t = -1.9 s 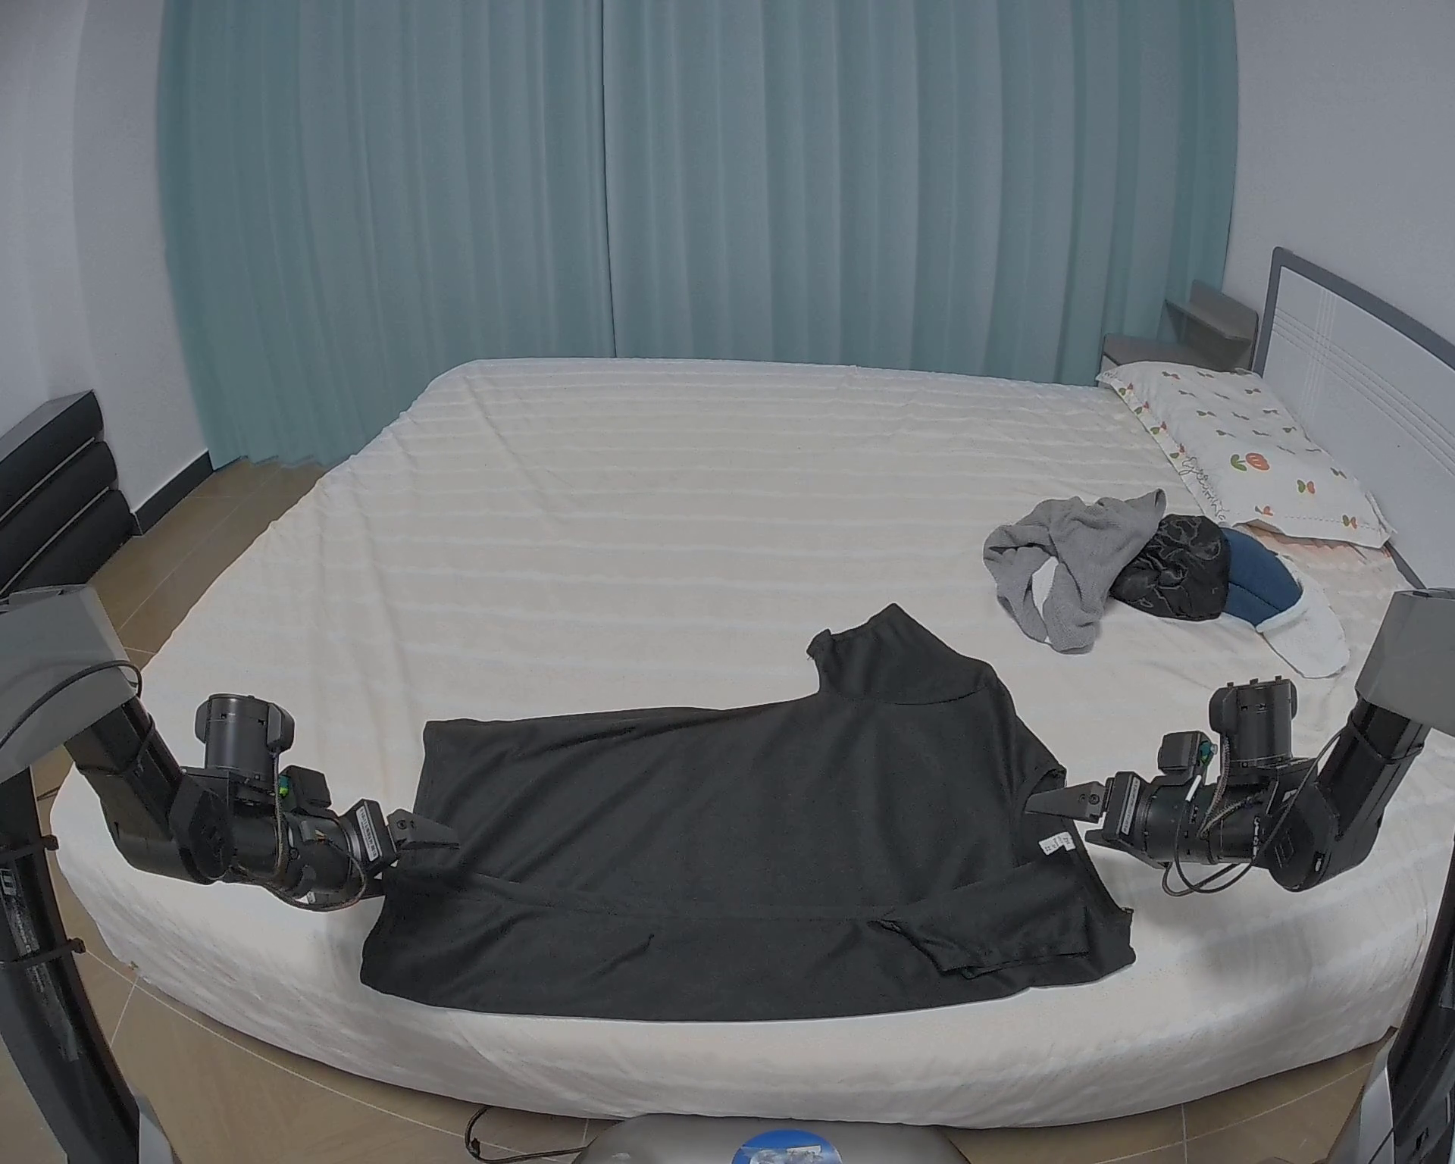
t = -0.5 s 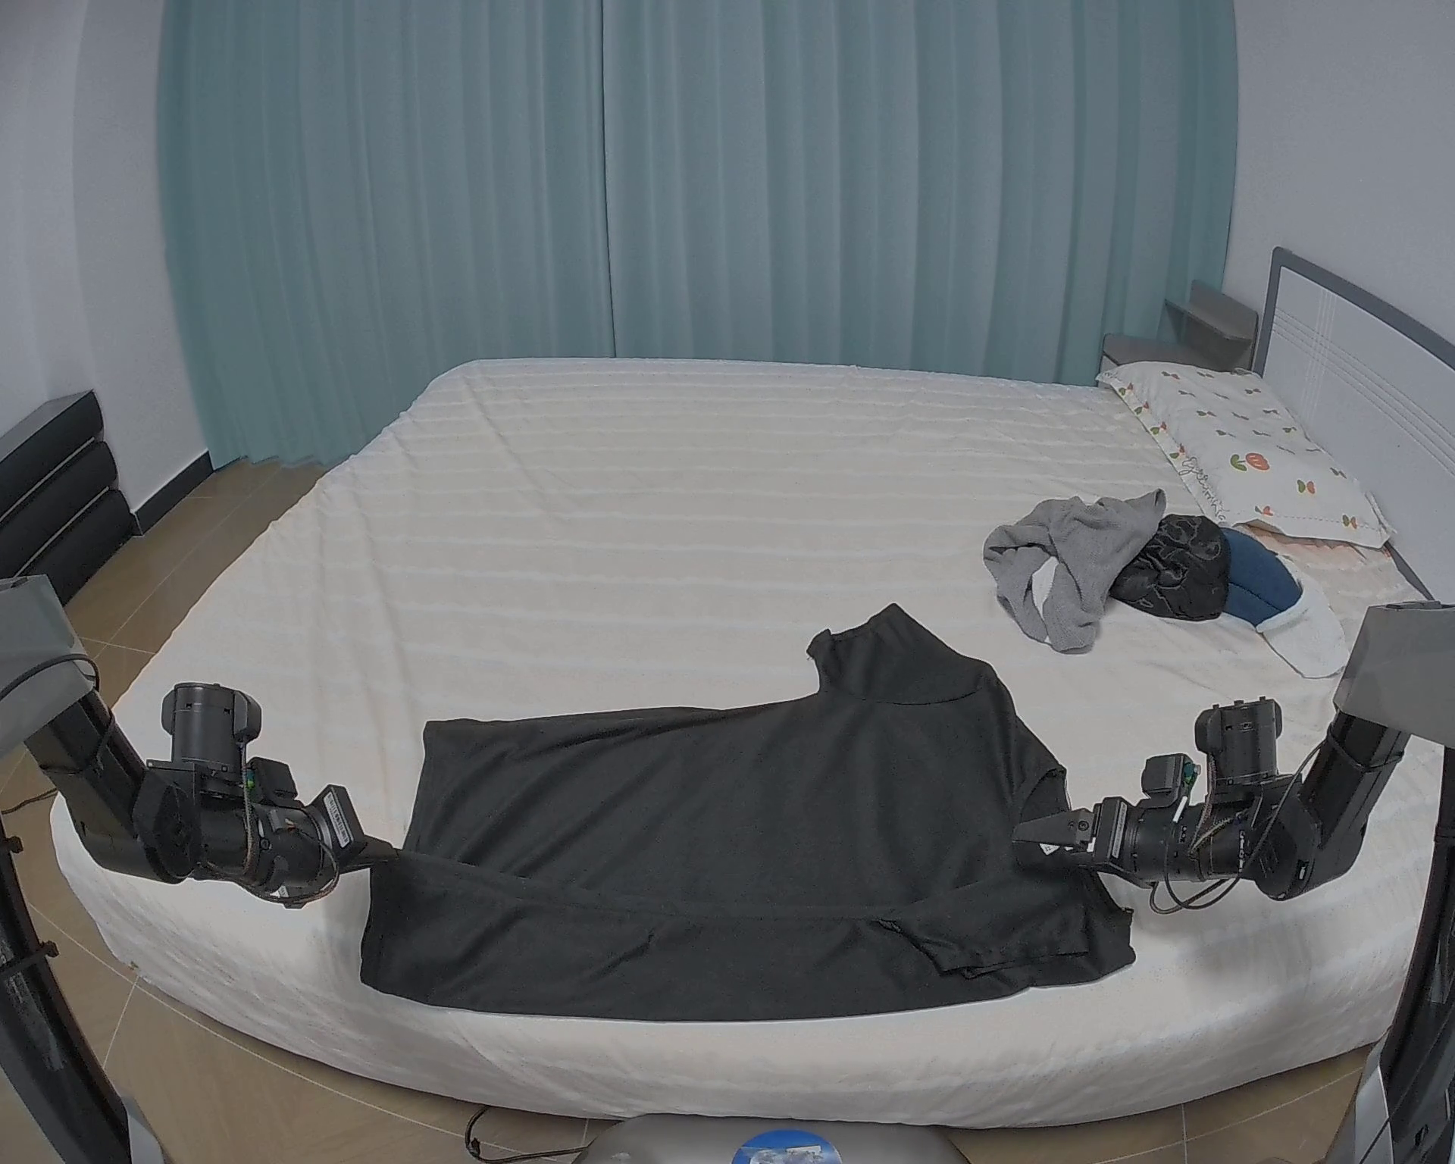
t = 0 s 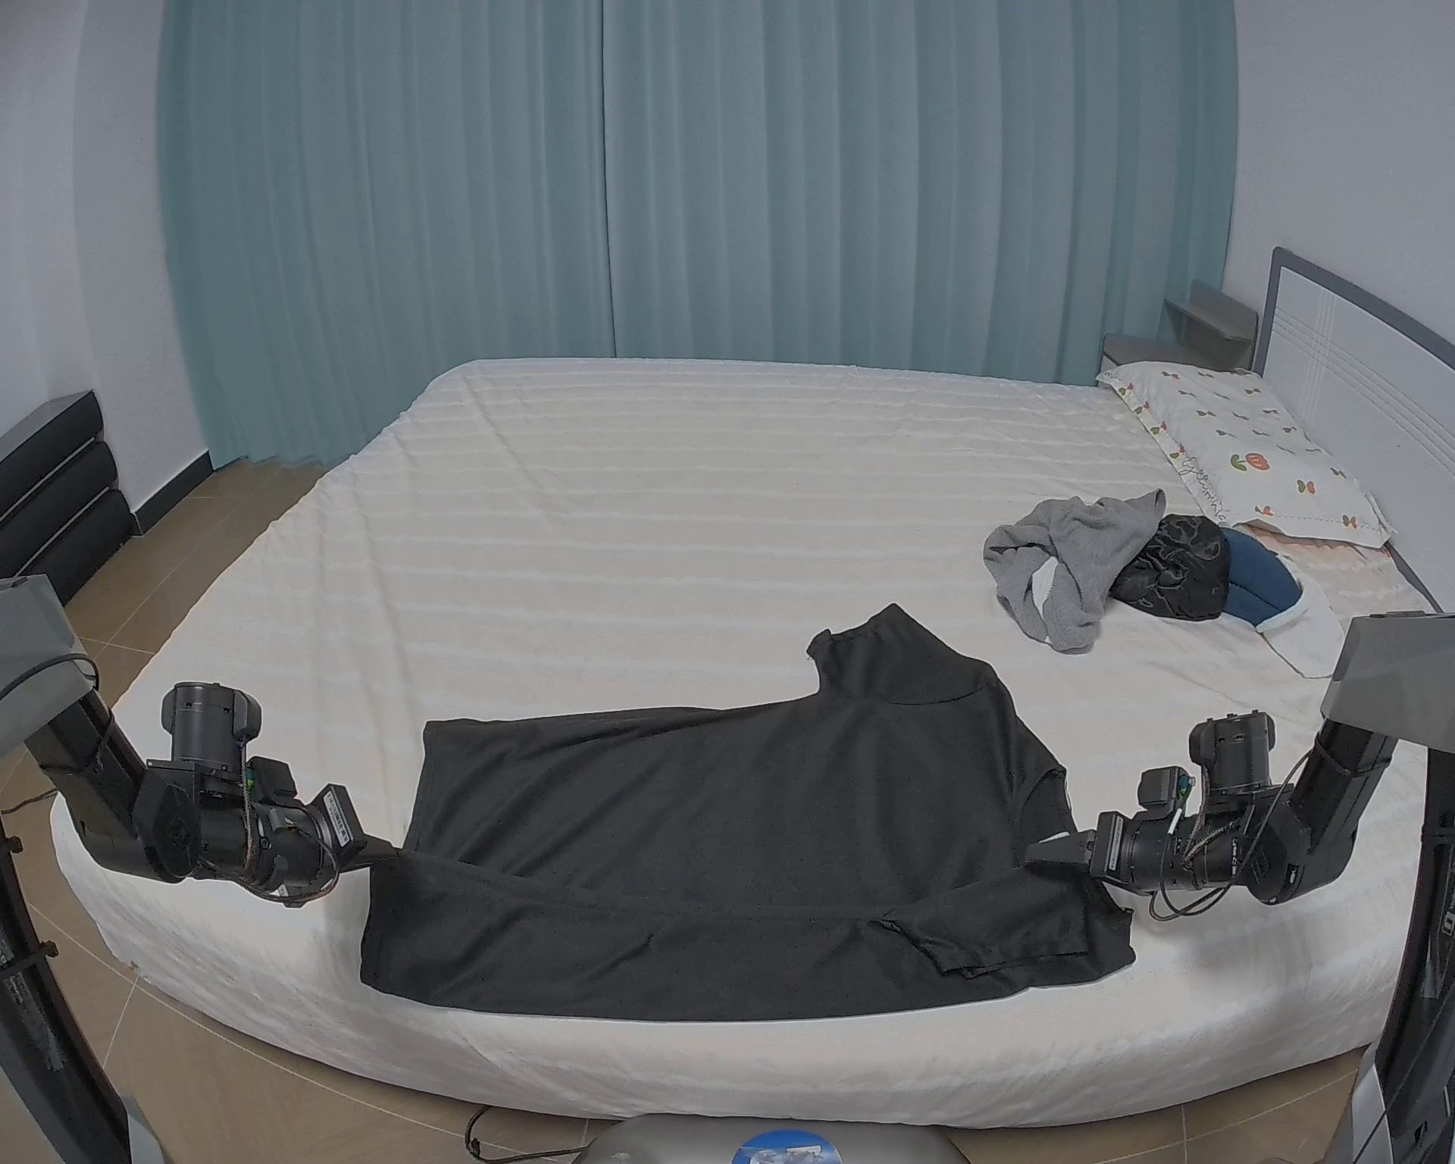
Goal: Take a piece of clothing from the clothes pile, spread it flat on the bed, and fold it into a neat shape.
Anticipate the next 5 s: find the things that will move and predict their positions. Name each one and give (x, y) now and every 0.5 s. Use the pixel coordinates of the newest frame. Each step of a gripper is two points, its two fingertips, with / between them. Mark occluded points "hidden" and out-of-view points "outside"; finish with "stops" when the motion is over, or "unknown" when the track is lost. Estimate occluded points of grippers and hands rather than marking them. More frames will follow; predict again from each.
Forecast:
robot's left gripper: (388, 855)/(392, 852) (387, 854)/(391, 851) (361, 844)/(365, 841) (335, 864)/(339, 861) (332, 899)/(335, 896) (341, 915)/(344, 911) (355, 867)/(358, 863) (341, 846)/(344, 842) (351, 839)/(354, 835) (372, 862)/(375, 858) (377, 860)/(380, 856)
robot's right gripper: (1032, 843)/(1065, 856) (1057, 845)/(1060, 846) (1088, 827)/(1091, 828) (1139, 844)/(1142, 845) (1152, 877)/(1155, 878) (1147, 885)/(1150, 886) (1108, 835)/(1111, 836) (1098, 820)/(1101, 821) (1098, 816)/(1101, 817) (1089, 803)/(1092, 804) (1082, 784)/(1084, 786)

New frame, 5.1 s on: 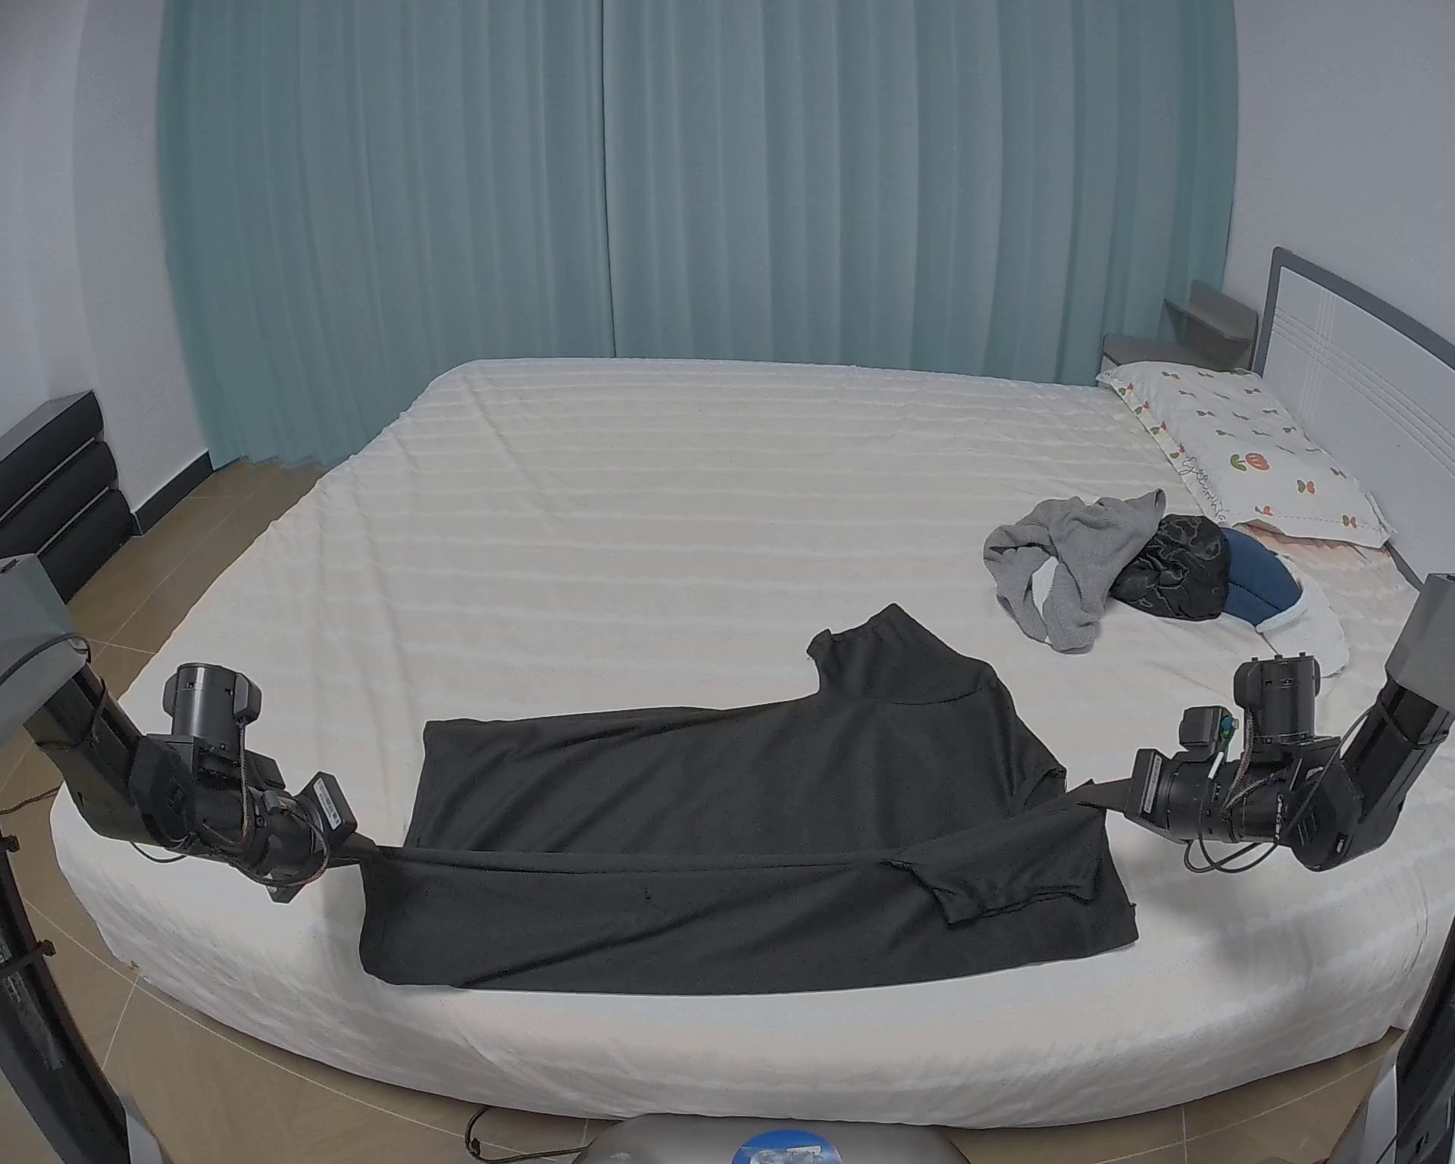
robot's left gripper: (372, 855)/(375, 851) (339, 864)/(343, 861) (319, 890)/(323, 888) (313, 871)/(317, 868) (351, 850)/(355, 847) (385, 849)/(393, 843) (359, 875)/(424, 813) (351, 891)/(402, 814) stops
robot's right gripper: (1085, 784)/(1089, 786) (1134, 823)/(1137, 824) (1159, 857)/(1162, 858) (1154, 861)/(1157, 862) (1109, 817)/(1112, 818) (1078, 813)/(1081, 815) (1044, 796)/(1101, 836) (1012, 849)/(1070, 906) (975, 870)/(1039, 926) (974, 866)/(1039, 922) (1001, 883)/(1019, 899)

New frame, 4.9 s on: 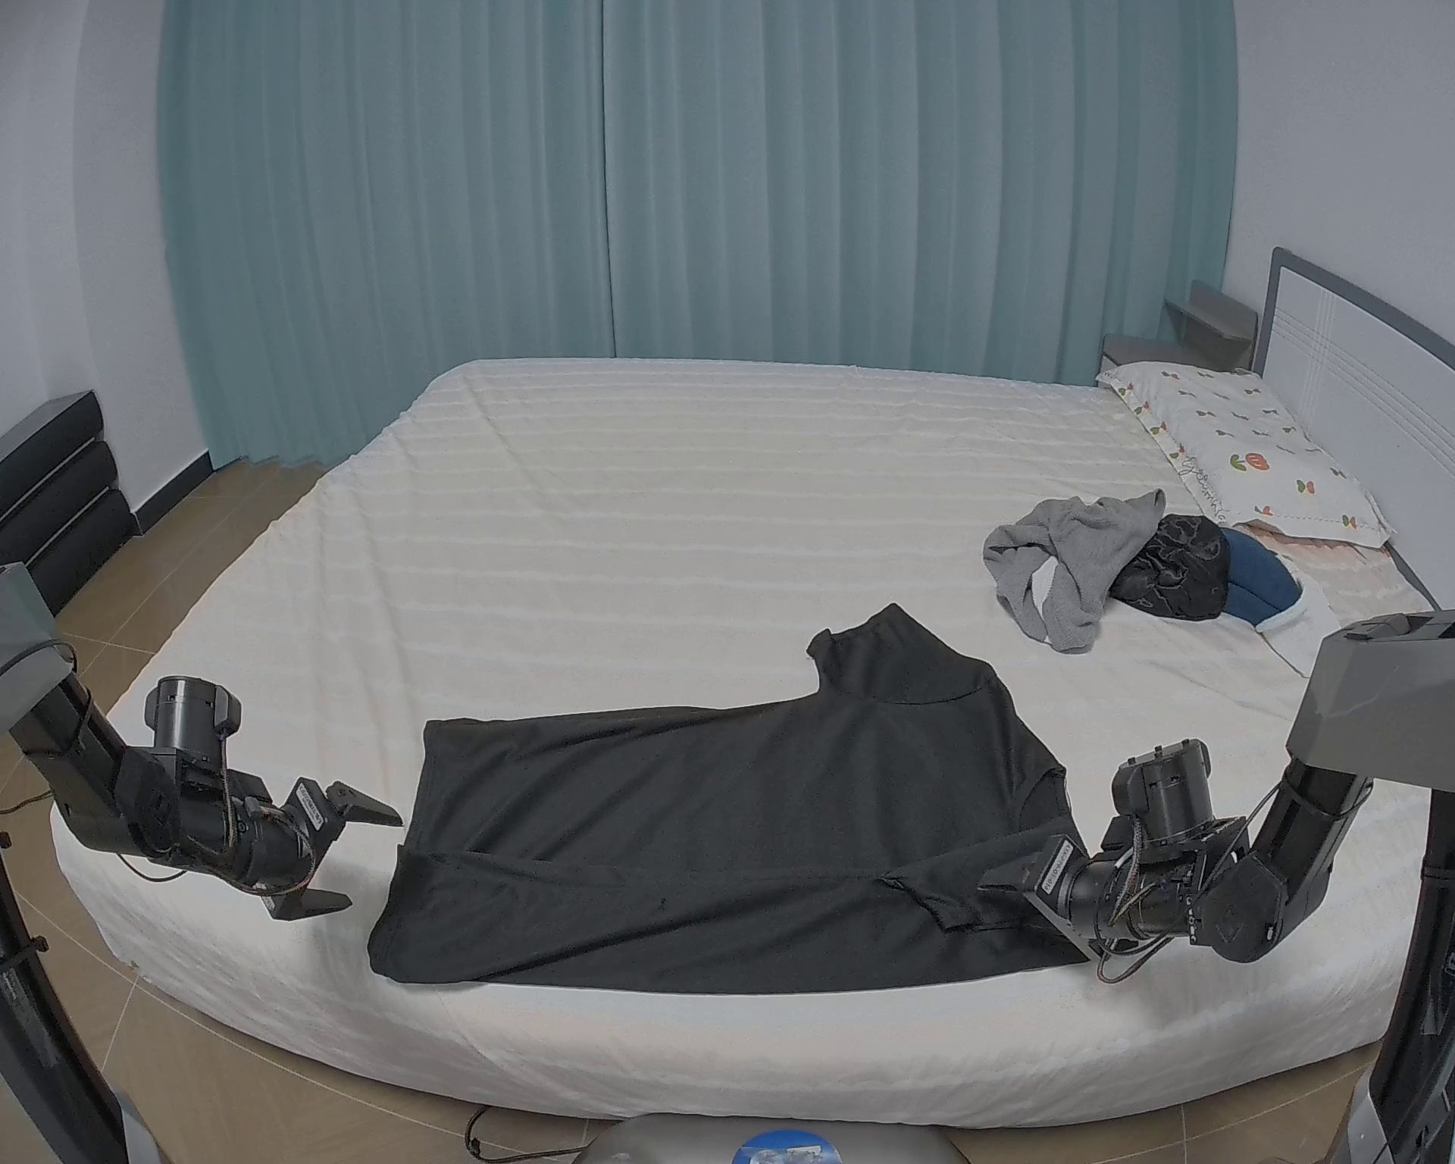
black T-shirt: (771, 834) (771, 834) (771, 834) (771, 834) (771, 834) (771, 834) (771, 834) (771, 834) (771, 834) (771, 849) (771, 864)
robot's right gripper: (987, 871)/(1029, 911) (1016, 891)/(1019, 895) (1019, 844)/(1082, 903) (1033, 836)/(1096, 891) (1059, 878)/(1063, 881) (1059, 871)/(1063, 874) (1080, 869)/(1083, 872) (1064, 891)/(1117, 922) (1061, 852)/(1126, 898) stops

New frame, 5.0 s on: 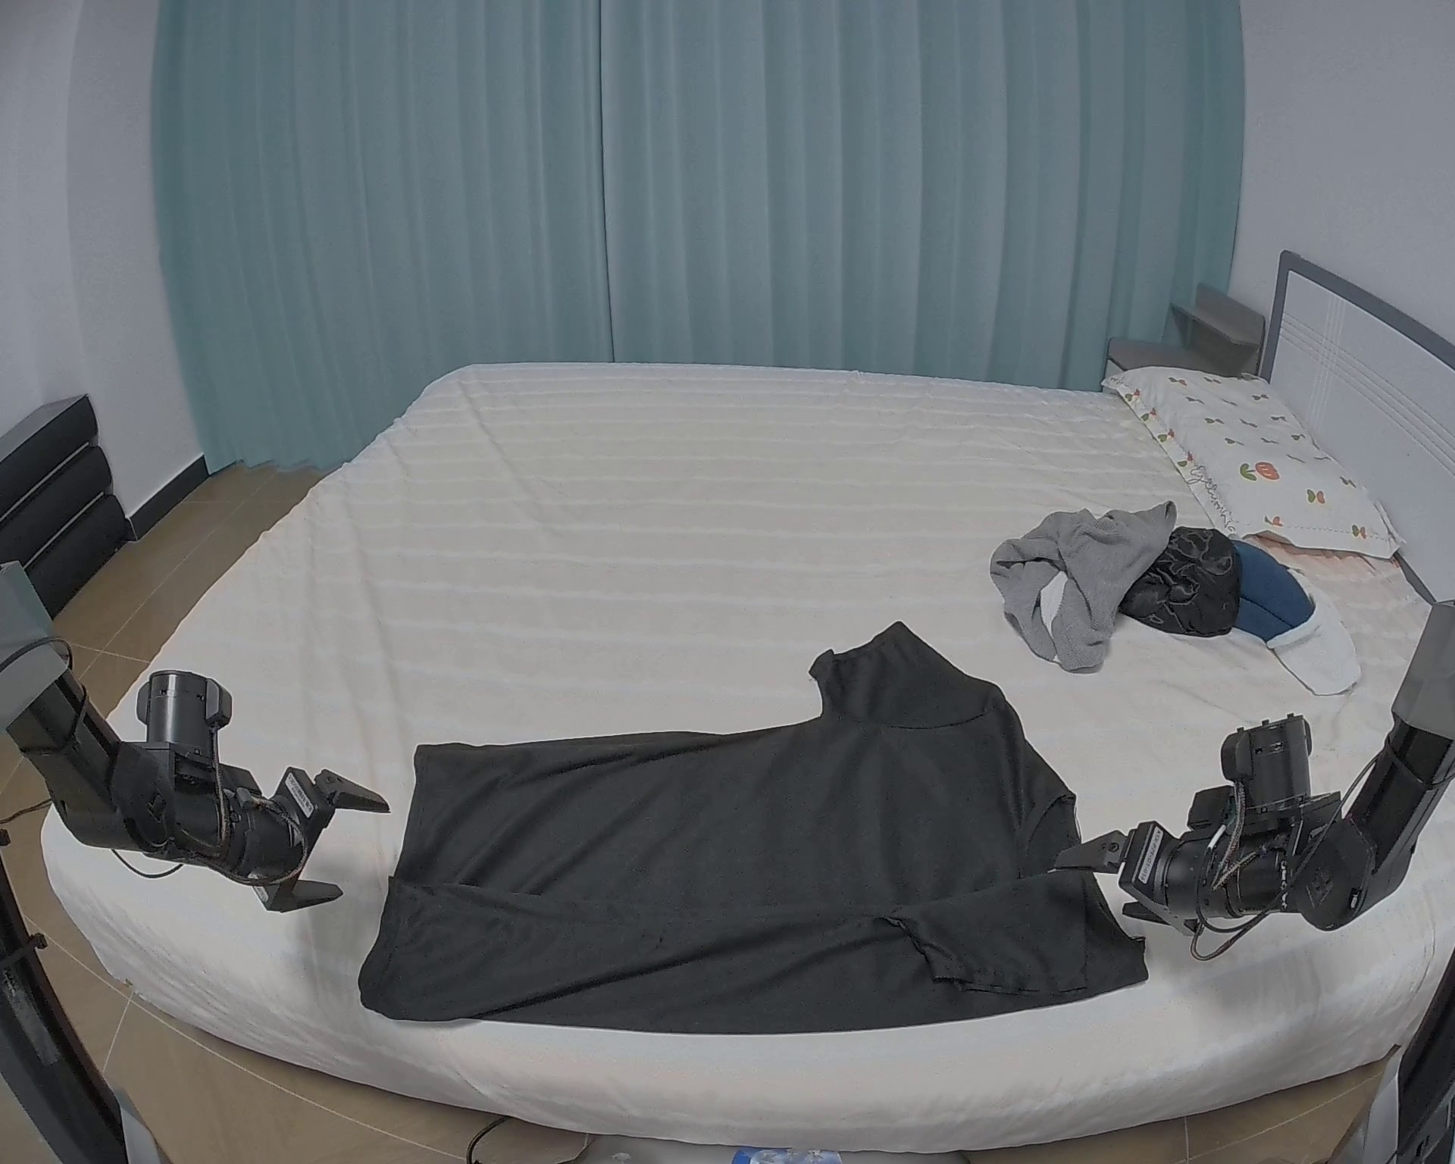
robot's left gripper: (340, 890)/(385, 809) (338, 883)/(382, 799) (372, 801)/(419, 720) (412, 758)/(473, 700) (426, 768)/(485, 716) (446, 750)/(451, 746) (427, 700)/(430, 696) (421, 693)/(424, 689) (422, 701)/(425, 697) (421, 701)/(424, 697) (408, 687)/(411, 683)
robot's right gripper: (1062, 852)/(1127, 898) (1060, 850)/(1124, 898) (1057, 840)/(1119, 892) (1053, 846)/(1116, 896) (1047, 853)/(1111, 902) (1046, 842)/(1109, 892) (1022, 728)/(1086, 784) (970, 642)/(1035, 691) (968, 650)/(1033, 694) (1007, 685)/(1010, 687) (1028, 658)/(1031, 661)

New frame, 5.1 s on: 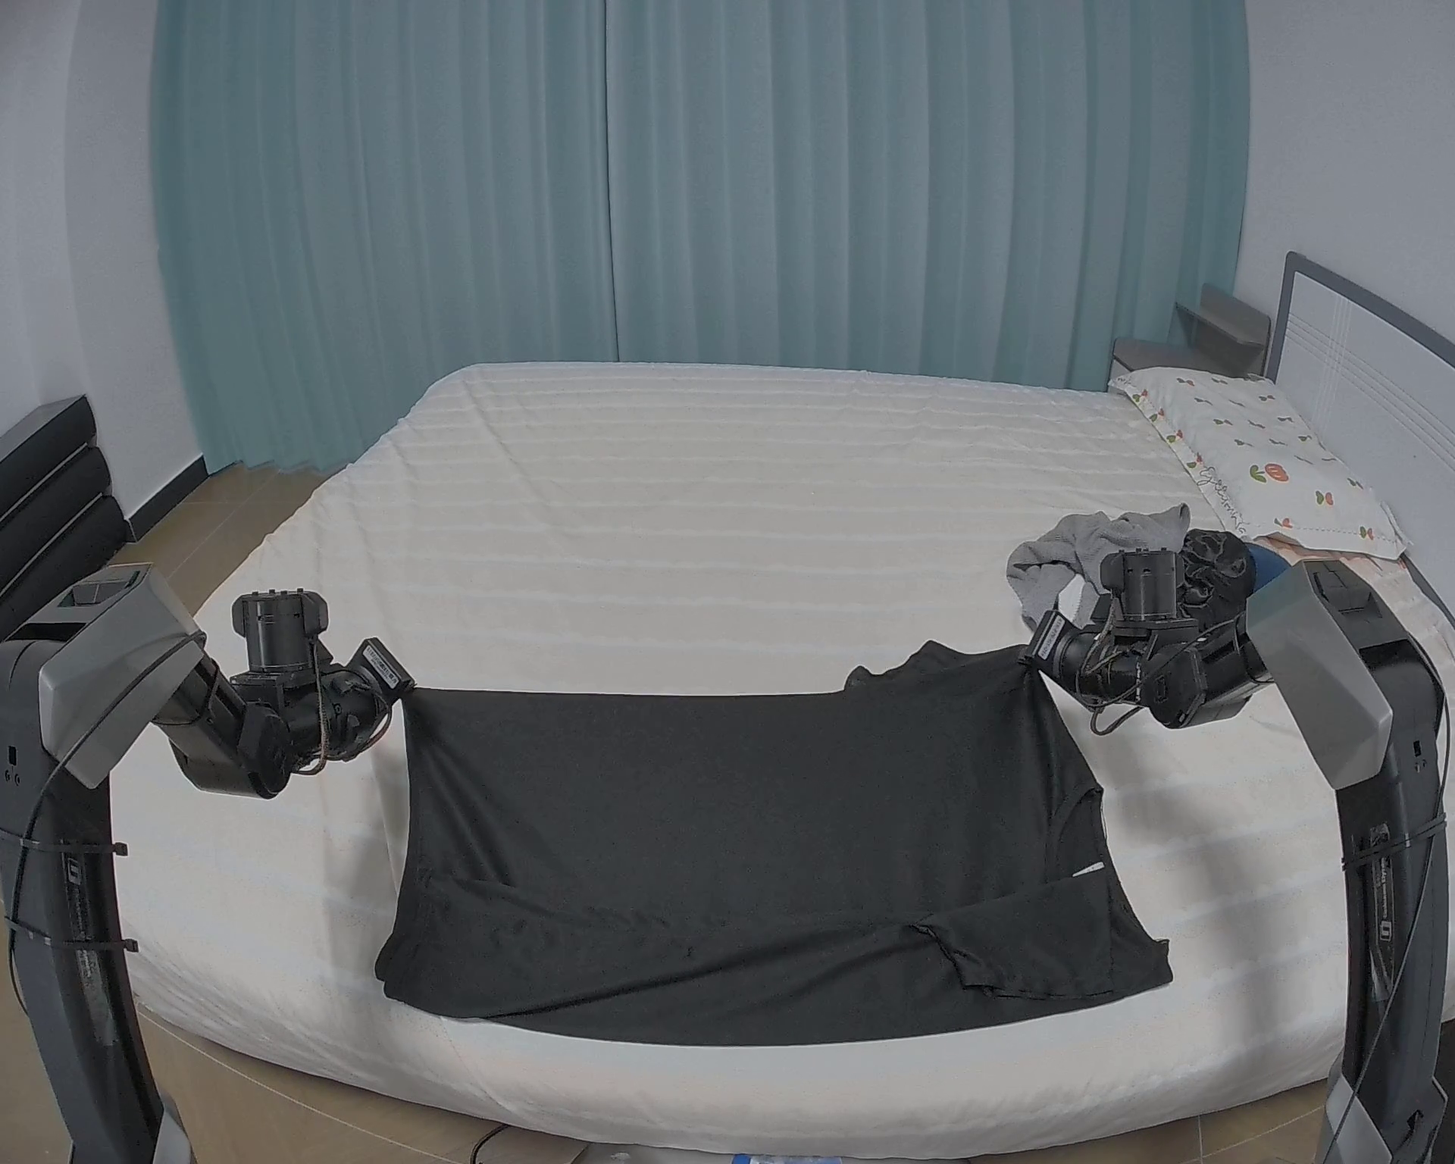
black T-shirt: (773, 853) (774, 859) (775, 866) (782, 889) (784, 909) stops
robot's left gripper: (404, 687)/(407, 683) (394, 680)/(397, 676) (391, 718)/(394, 715) (386, 760)/(390, 758) (392, 833)/(396, 831) (366, 860)/(440, 831) (375, 800)/(436, 742) (409, 814)/(471, 759) (413, 795)/(417, 792) (403, 788)/(406, 784) (399, 812)/(443, 766)
robot's right gripper: (1033, 647)/(1036, 649) (1046, 643)/(1049, 646) (1053, 677)/(1056, 679) (1075, 733)/(1078, 735) (1079, 812)/(1082, 814) (1050, 787)/(1109, 827) (1062, 751)/(1114, 809) (1060, 742)/(1110, 803) stops

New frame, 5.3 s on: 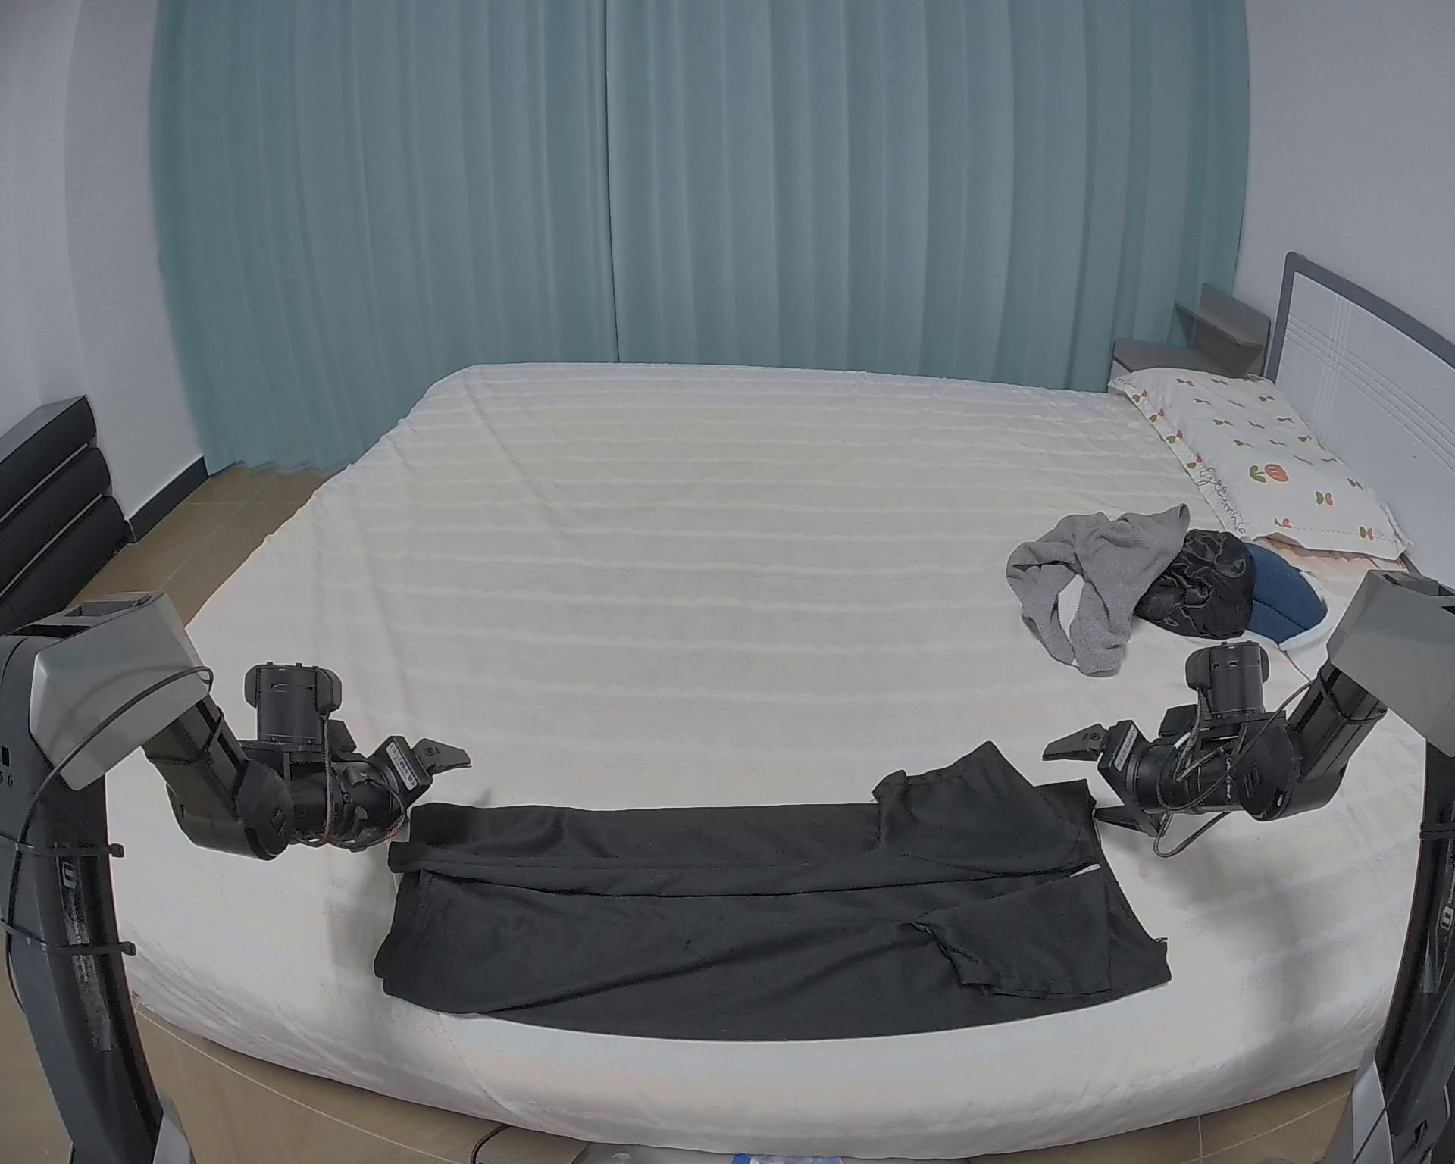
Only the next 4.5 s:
black T-shirt: (784, 909) (783, 909) (780, 907) (780, 907) (780, 906) (780, 907) (780, 905) (778, 858) (777, 842) (776, 838)
robot's left gripper: (405, 816)/(464, 761) (435, 803)/(441, 798) (408, 778)/(411, 775) (408, 781)/(411, 778) (407, 785)/(411, 782) (395, 798)/(422, 772) (361, 816)/(413, 753) (353, 849)/(405, 785) (393, 838)/(455, 786) (424, 840)/(465, 814)
robot's right gripper: (1051, 744)/(1100, 803) (1052, 742)/(1101, 801) (1049, 739)/(1099, 797) (1046, 749)/(1090, 799) (1077, 759)/(1080, 763) (1069, 746)/(1093, 773) (1073, 715)/(1119, 781) (1081, 719)/(1129, 788) (1075, 745)/(1125, 814) (1074, 746)/(1123, 815)

